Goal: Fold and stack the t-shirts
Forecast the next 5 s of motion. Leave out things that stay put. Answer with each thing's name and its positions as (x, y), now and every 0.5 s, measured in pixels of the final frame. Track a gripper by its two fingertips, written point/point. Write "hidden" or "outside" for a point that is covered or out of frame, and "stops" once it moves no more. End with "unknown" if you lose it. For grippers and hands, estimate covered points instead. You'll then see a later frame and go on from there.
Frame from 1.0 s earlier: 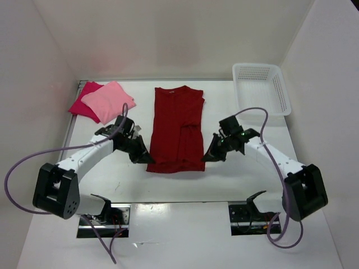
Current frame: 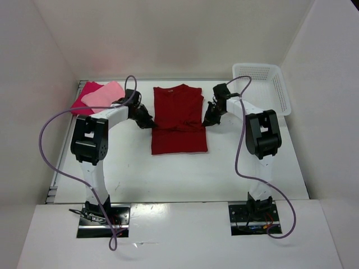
dark red t-shirt: (179, 120) (179, 119) (179, 119) (179, 119) (178, 121) (177, 122) (177, 122) (177, 122) (177, 122) (179, 132) (178, 130)
robot's left gripper: (156, 126)/(156, 126) (151, 114)/(154, 111) (167, 139)/(168, 138) (165, 147)/(165, 146) (159, 149)/(163, 147) (151, 154)/(157, 150) (151, 155)/(156, 152) (145, 154)/(150, 150) (150, 154)/(150, 154) (149, 157)/(149, 157) (148, 145)/(148, 145)
robot's right gripper: (203, 126)/(203, 126) (204, 117)/(204, 118) (181, 133)/(181, 133) (183, 126)/(183, 126) (179, 104)/(179, 104) (197, 141)/(197, 141) (200, 145)/(203, 147) (199, 151)/(206, 154) (201, 154)/(201, 154) (204, 161)/(204, 161) (207, 146)/(207, 146)

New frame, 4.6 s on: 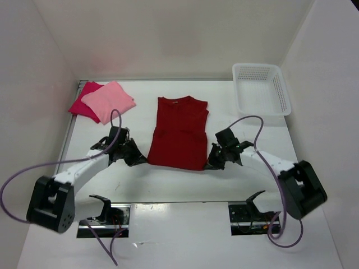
dark red t-shirt: (179, 134) (178, 129) (176, 125) (177, 121) (178, 122) (178, 125) (179, 127) (183, 126) (143, 95) (104, 91) (96, 99)
robot's left gripper: (148, 160)/(148, 160) (149, 131)/(149, 131) (146, 113)/(146, 113) (143, 101)/(148, 95) (171, 126)/(174, 124) (160, 146)/(167, 140) (148, 139)/(157, 132) (165, 127)/(167, 126) (166, 85)/(166, 85) (80, 119)/(84, 103) (92, 128)/(97, 112)
robot's right gripper: (203, 167)/(203, 167) (207, 133)/(207, 133) (197, 108)/(197, 108) (194, 93)/(197, 95) (189, 119)/(189, 119) (187, 134)/(187, 134) (186, 121)/(193, 123) (196, 112)/(202, 115) (204, 117)/(210, 121) (203, 120)/(209, 123) (202, 129)/(209, 133)

